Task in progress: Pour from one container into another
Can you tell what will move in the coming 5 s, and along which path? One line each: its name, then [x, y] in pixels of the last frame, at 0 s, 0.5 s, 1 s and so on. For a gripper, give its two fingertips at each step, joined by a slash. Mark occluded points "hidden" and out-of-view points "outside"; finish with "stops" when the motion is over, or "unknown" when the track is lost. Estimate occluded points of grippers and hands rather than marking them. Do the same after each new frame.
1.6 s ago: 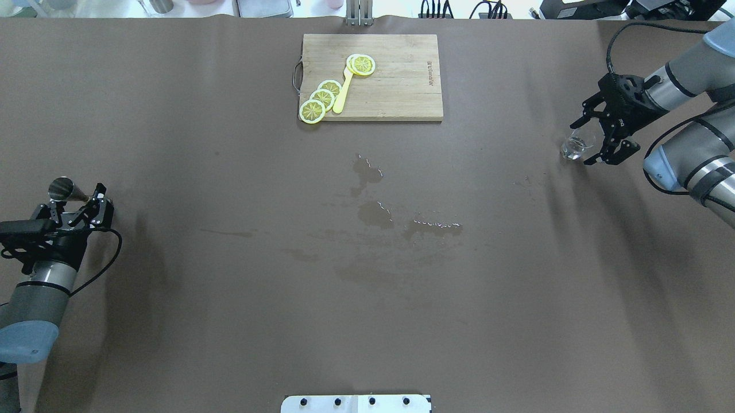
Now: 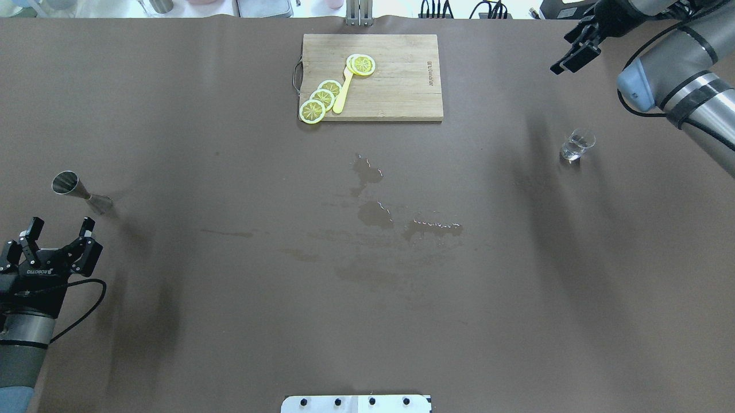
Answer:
robot's left gripper: [40, 219]/[89, 220] [48, 244]/[98, 248] [108, 223]/[162, 230] [143, 143]/[190, 152] [69, 112]/[113, 114] outside/[16, 121] outside outside outside outside outside
robot's right gripper: [552, 69]/[564, 39] [630, 37]/[656, 17] [687, 39]/[721, 25] [734, 44]/outside outside outside outside outside outside stops

